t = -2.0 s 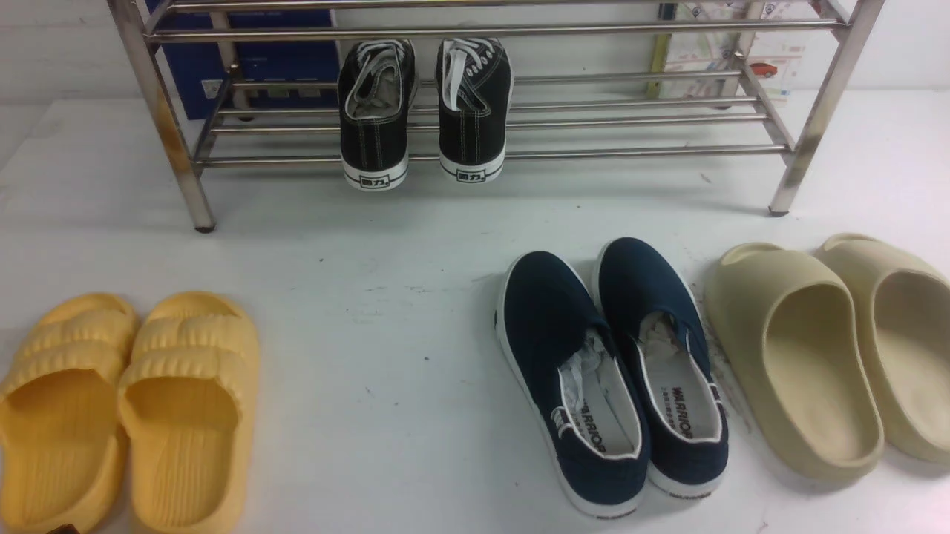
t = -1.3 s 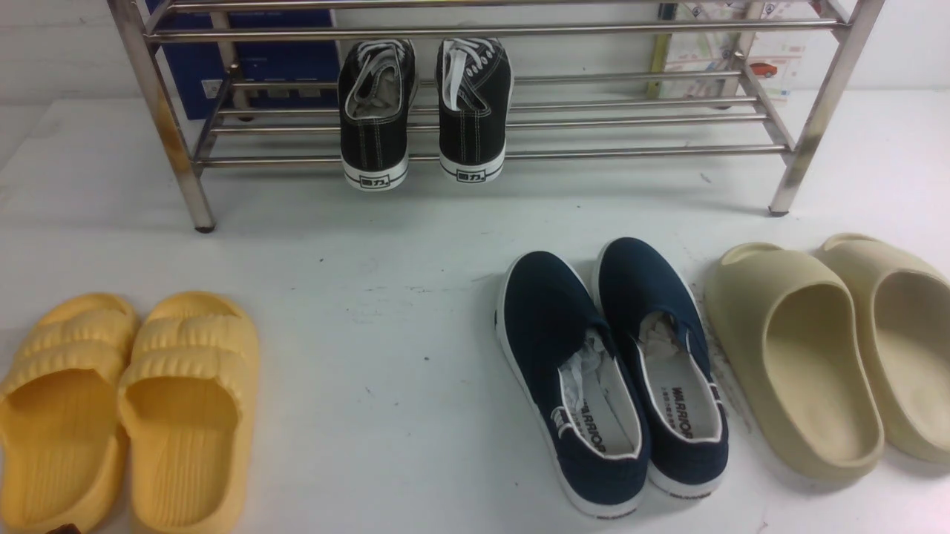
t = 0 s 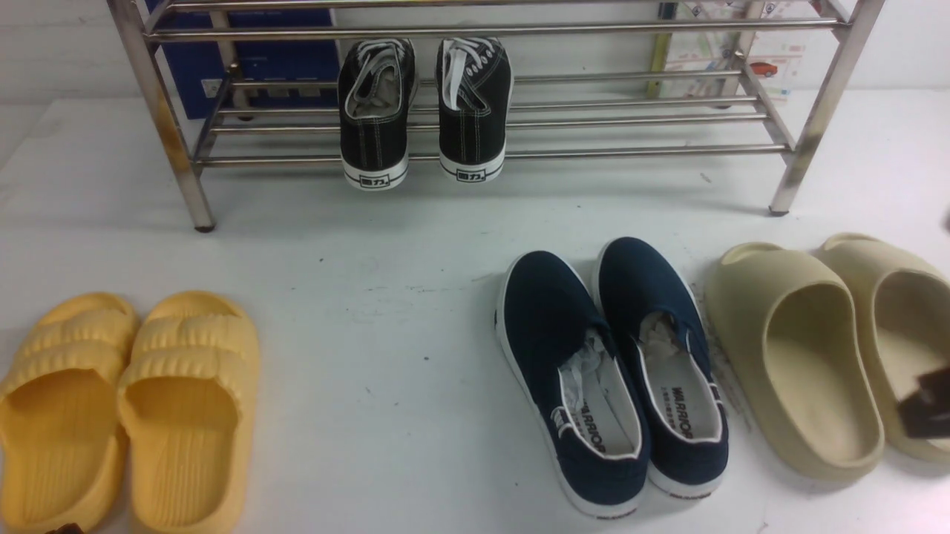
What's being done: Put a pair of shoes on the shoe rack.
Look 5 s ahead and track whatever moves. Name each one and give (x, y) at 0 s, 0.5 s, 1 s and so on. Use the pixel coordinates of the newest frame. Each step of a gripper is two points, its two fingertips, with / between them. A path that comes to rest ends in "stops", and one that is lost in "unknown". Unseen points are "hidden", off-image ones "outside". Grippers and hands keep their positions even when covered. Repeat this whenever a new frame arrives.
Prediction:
navy slip-on shoe: (572, 383) (572, 383) (572, 383) (586, 291) (602, 204) (605, 149) (583, 128) (580, 117) (576, 116) stops
robot's right gripper: (924, 419)/(931, 418) (545, 440)/(601, 402) (547, 470)/(563, 459) (534, 392)/(540, 390) (590, 244)/(595, 242) (569, 170)/(573, 169) (554, 162)/(558, 161) (548, 143)/(557, 141) (543, 134)/(572, 125) (578, 112)/(602, 104) (588, 191)/(589, 191)

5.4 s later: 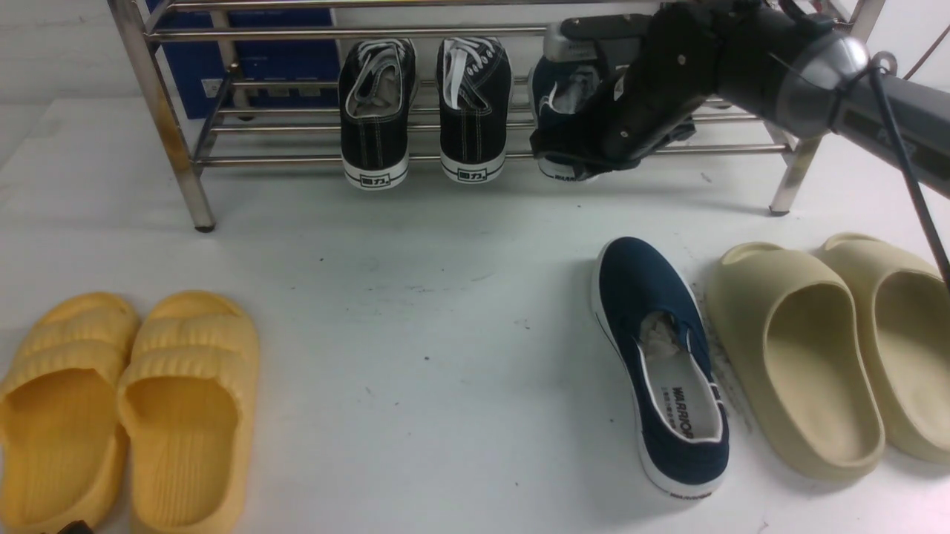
navy slip-on shoe: (663, 365) (663, 365) (663, 365) (663, 365) (666, 363) (681, 356) (701, 263) (700, 155) (683, 139) (669, 123) (666, 110)
robot's right gripper: (580, 167)/(582, 167) (586, 170)/(590, 169) (632, 163)/(639, 161) (685, 375)/(714, 366) (618, 445)/(665, 428) (654, 455)/(658, 453) (684, 315)/(689, 314) (669, 207)/(673, 207) (634, 169)/(637, 169) (643, 166)/(647, 166) (641, 147)/(645, 146)

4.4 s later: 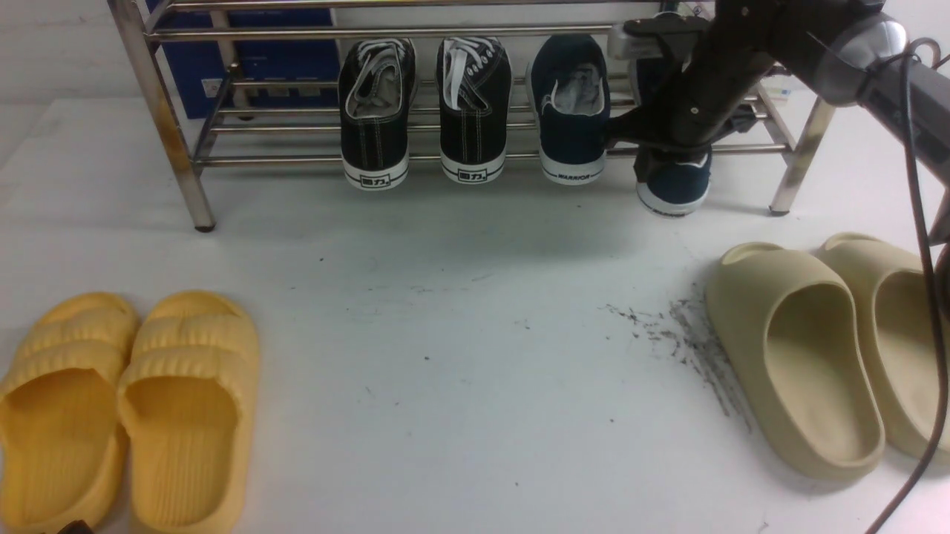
navy slip-on shoe: (669, 126) (665, 110) (668, 111) (665, 110) (665, 110) (665, 110) (665, 110) (664, 108) (663, 107) (665, 101) (665, 98)
robot's right gripper: (643, 172)/(647, 171) (640, 146)/(644, 145) (643, 148)/(648, 147) (638, 132)/(657, 128) (645, 122)/(668, 117) (698, 68)/(717, 65) (703, 233)/(704, 233) (671, 190)/(672, 189) (671, 191)/(674, 190) (667, 180)/(669, 179) (676, 186)/(680, 185)

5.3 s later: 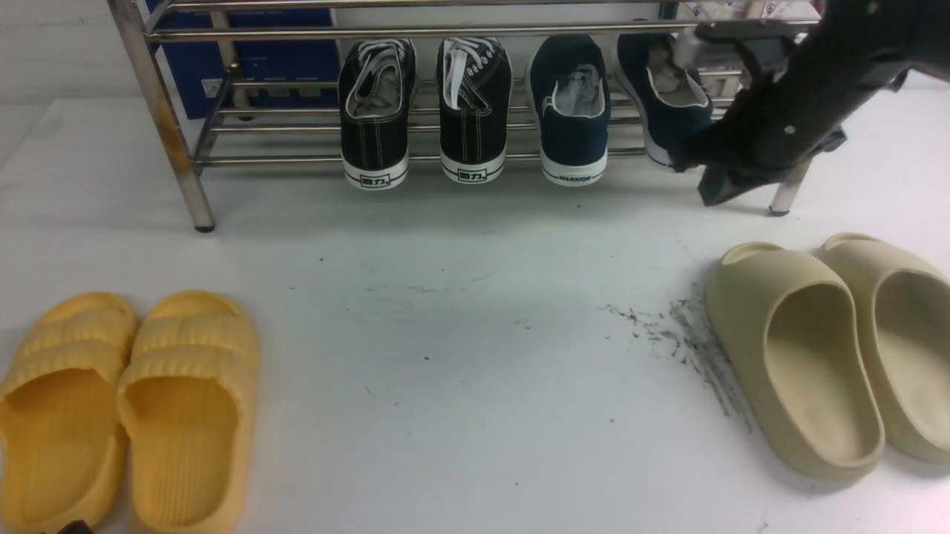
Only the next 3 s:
robot's right gripper: (704, 194)/(709, 194) (867, 253)/(874, 252) outside outside outside stops

